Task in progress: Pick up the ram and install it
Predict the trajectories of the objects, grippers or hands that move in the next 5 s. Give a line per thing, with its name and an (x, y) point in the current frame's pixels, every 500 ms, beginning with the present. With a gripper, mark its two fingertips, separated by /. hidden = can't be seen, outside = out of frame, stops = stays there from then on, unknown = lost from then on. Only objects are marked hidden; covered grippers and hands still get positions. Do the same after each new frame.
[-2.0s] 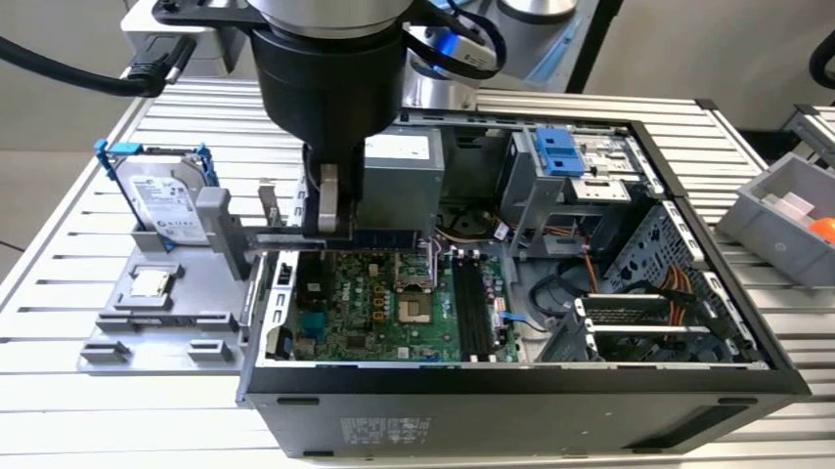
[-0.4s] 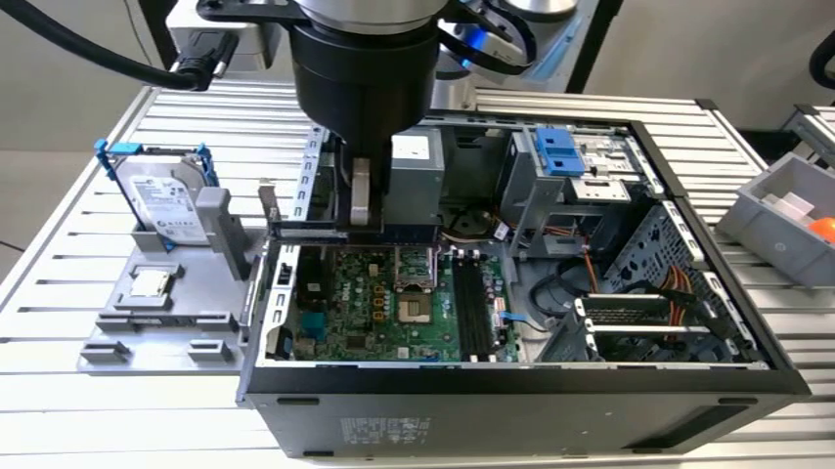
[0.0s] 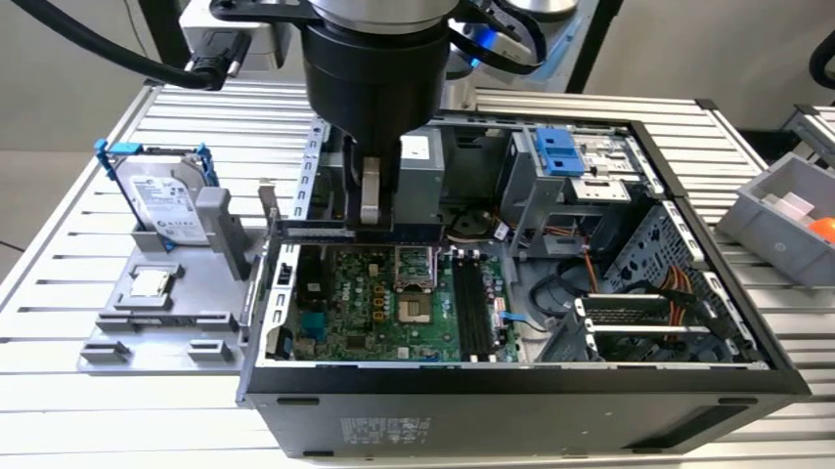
dark RAM stick: (361, 234) (370, 233) (379, 231) (388, 229) (396, 228) (404, 227) (413, 225) (421, 223) (432, 222) (447, 221) (461, 220)
gripper: (369, 236)/(369, 236) (379, 235)/(379, 235) (387, 234)/(387, 234) (396, 233)/(396, 233) (404, 232)/(404, 232) (412, 231)/(412, 231) (418, 229)/(418, 229) (426, 227)/(426, 227) (437, 226)/(437, 226) (459, 224)/(459, 224) (469, 222)/(469, 222)

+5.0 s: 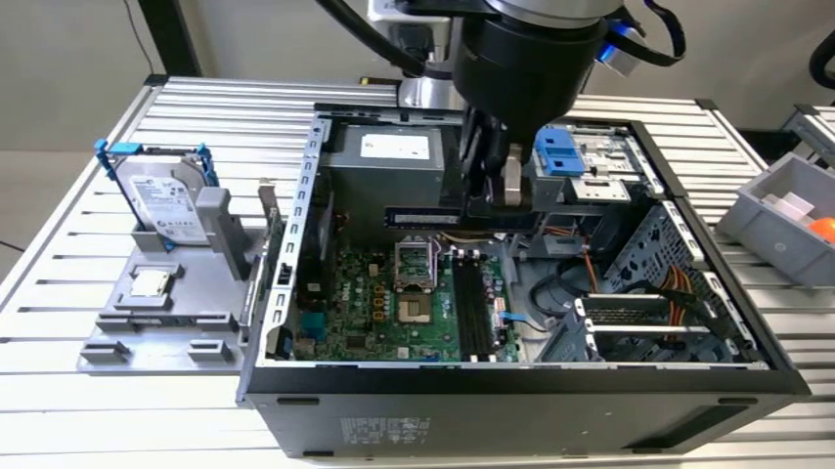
dark RAM stick: (461, 220) (471, 219) (481, 216) (491, 214) (498, 211) (504, 208) (511, 205) (517, 204) (521, 203) stops
gripper: (469, 222)/(469, 222) (478, 220)/(478, 220) (487, 218)/(487, 218) (495, 216)/(495, 216) (503, 214)/(503, 214) (510, 211)/(510, 211) (517, 209)/(517, 209) (523, 207)/(523, 207) stops

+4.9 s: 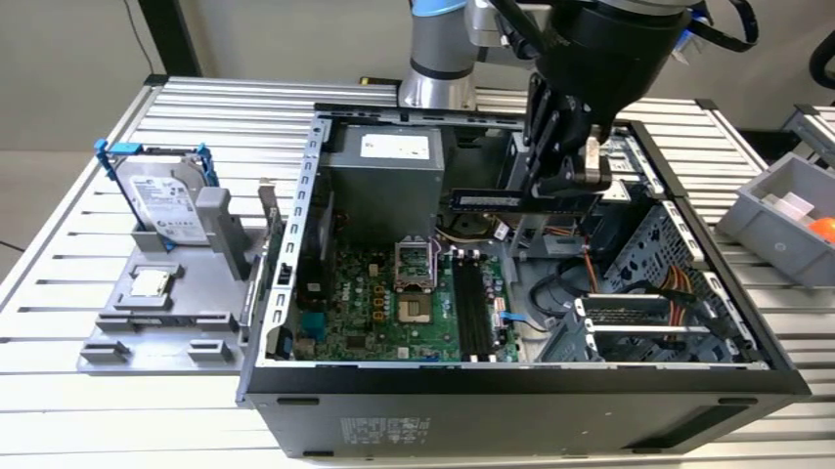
dark RAM stick: (524, 202) (529, 199) (532, 198) (534, 196) (535, 195) (538, 194) (540, 193) stops
gripper: (528, 205)/(528, 205) (532, 202)/(532, 202) (535, 201)/(535, 201) (536, 200)/(536, 200) (537, 198)/(537, 198) (540, 196)/(540, 196) (544, 195)/(544, 195) stops

